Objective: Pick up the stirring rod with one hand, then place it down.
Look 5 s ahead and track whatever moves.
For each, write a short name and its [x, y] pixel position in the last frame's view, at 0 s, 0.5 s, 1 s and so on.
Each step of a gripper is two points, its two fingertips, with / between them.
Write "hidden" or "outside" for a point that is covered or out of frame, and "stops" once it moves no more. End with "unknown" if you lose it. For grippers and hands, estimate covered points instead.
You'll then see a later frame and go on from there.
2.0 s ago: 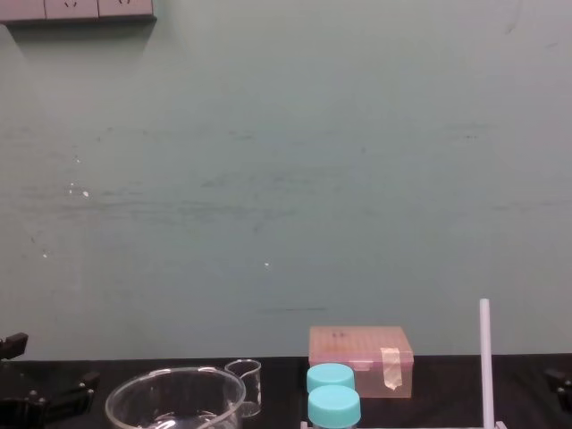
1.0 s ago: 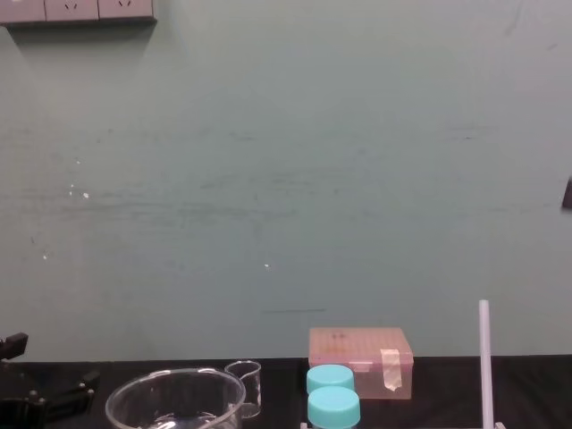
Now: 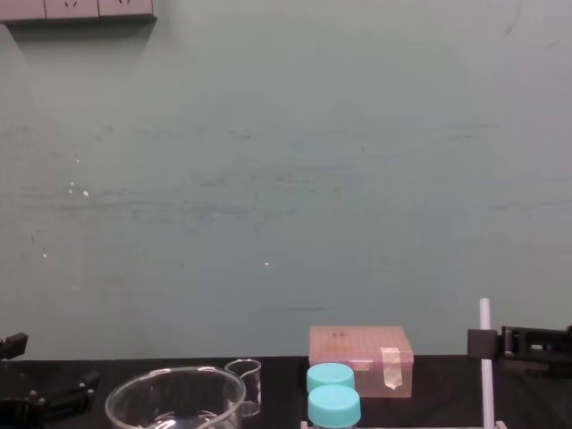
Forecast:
white stirring rod: [488, 415] [488, 415] [488, 415] [488, 415] [489, 412] [487, 372] [484, 317] [479, 261] [475, 215] stops
right black gripper: [470, 344]/[492, 352] [457, 353]/[487, 359] [456, 354]/[487, 360] [461, 357]/[486, 360] [472, 360]/[482, 360] [475, 318]/[481, 318] [472, 263]/[478, 263] [468, 207]/[473, 207] [464, 162]/[468, 163] stops

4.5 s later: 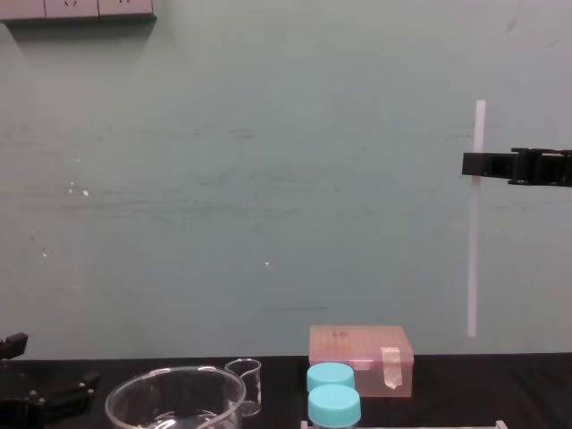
white stirring rod: [475, 218] [475, 218] [475, 218] [475, 218] [475, 218] [475, 218] [475, 218] [476, 198] [484, 203] [510, 274] [500, 317]
right black gripper: [464, 164]/[468, 164] [464, 164]/[468, 164] [464, 164]/[468, 164] [464, 164]/[468, 164] [464, 164]/[468, 164] [464, 164]/[468, 164] [464, 164]/[468, 164] [466, 142]/[471, 143] [472, 134]/[479, 135] [494, 203]/[502, 203] [484, 252]/[492, 249]

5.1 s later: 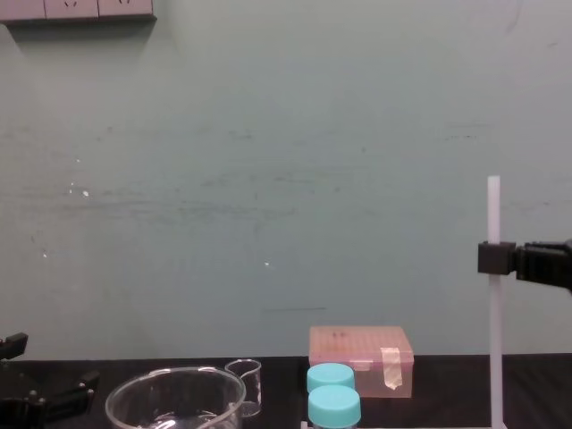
white stirring rod: [496, 323] [492, 369] [486, 386] [480, 399] [474, 399] [468, 400] [465, 402] stops
right black gripper: [480, 259]/[488, 256] [476, 313]/[484, 309] [470, 332]/[479, 328] [464, 347]/[475, 341] [455, 348]/[475, 337] [448, 347]/[475, 332] [445, 337]/[476, 319] [444, 170]/[479, 172] [470, 137]/[526, 144] [484, 219]/[547, 222] [480, 247]/[544, 250]

